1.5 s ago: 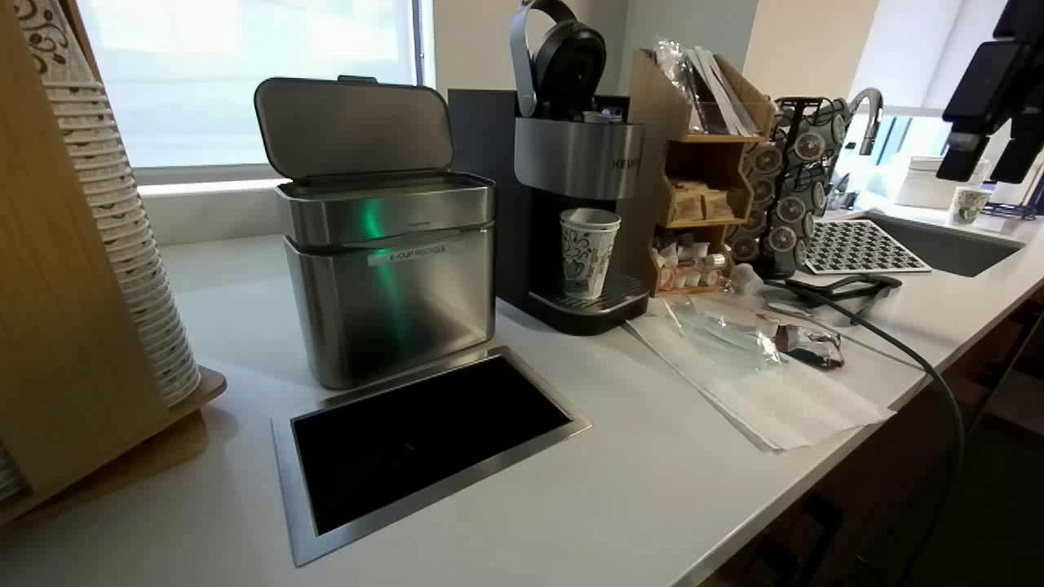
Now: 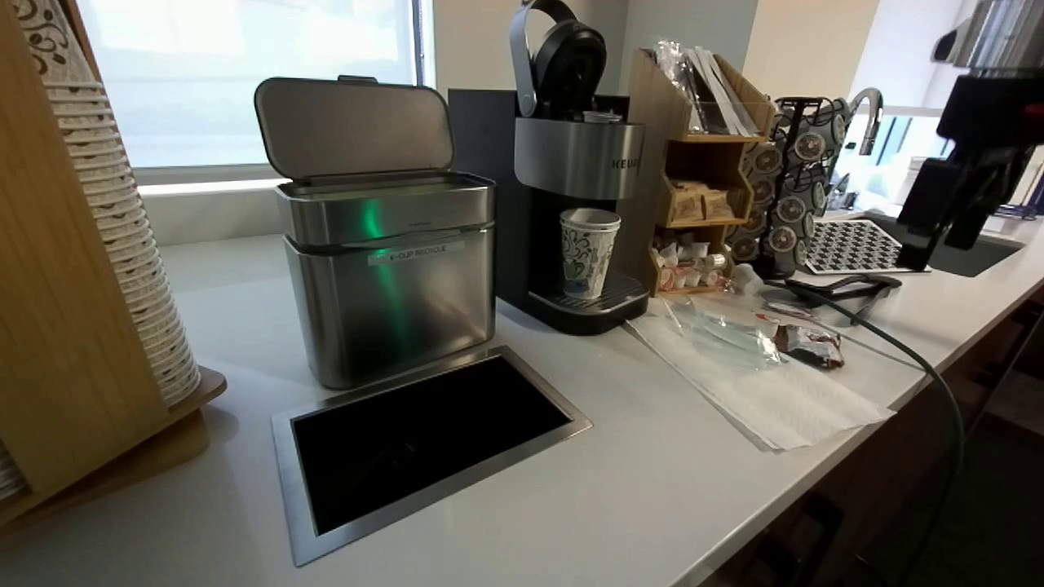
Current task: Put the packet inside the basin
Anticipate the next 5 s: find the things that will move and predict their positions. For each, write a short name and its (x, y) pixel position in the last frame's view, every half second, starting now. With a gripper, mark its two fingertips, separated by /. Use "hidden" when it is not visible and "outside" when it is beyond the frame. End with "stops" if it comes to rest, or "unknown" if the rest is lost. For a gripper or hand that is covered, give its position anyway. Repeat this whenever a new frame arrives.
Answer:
brown and white snack packet: (809, 346) (809, 346) (809, 346) (809, 346) (809, 346) (809, 347) (807, 344) (804, 338) (799, 339) (761, 278) (727, 188)
gripper: (954, 247)/(912, 269) (934, 309)/(907, 341) (873, 293)/(859, 332) (852, 304)/(843, 344) (850, 320)/(843, 362) (837, 329)/(829, 366) (842, 333)/(833, 363) (832, 352)/(830, 359) (824, 358)/(824, 358) (793, 273)/(793, 273) (771, 191)/(771, 191)

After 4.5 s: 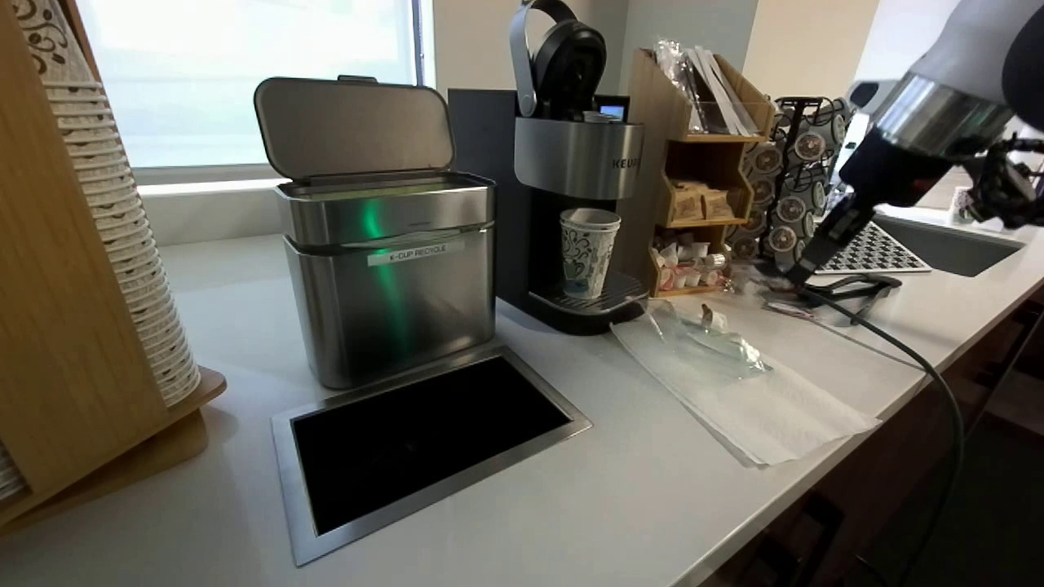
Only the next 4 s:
brown and white snack packet: (763, 285) (730, 189) (688, 170) (612, 223) (502, 299) (426, 367) (422, 415) (419, 440) hidden
gripper: (795, 283)/(794, 283) (777, 195)/(777, 195) (740, 178)/(740, 178) (662, 242)/(662, 242) (545, 331)/(545, 331) (441, 363)/(441, 363) (424, 378)/(424, 378) (438, 374)/(431, 381) (536, 308)/(516, 328)

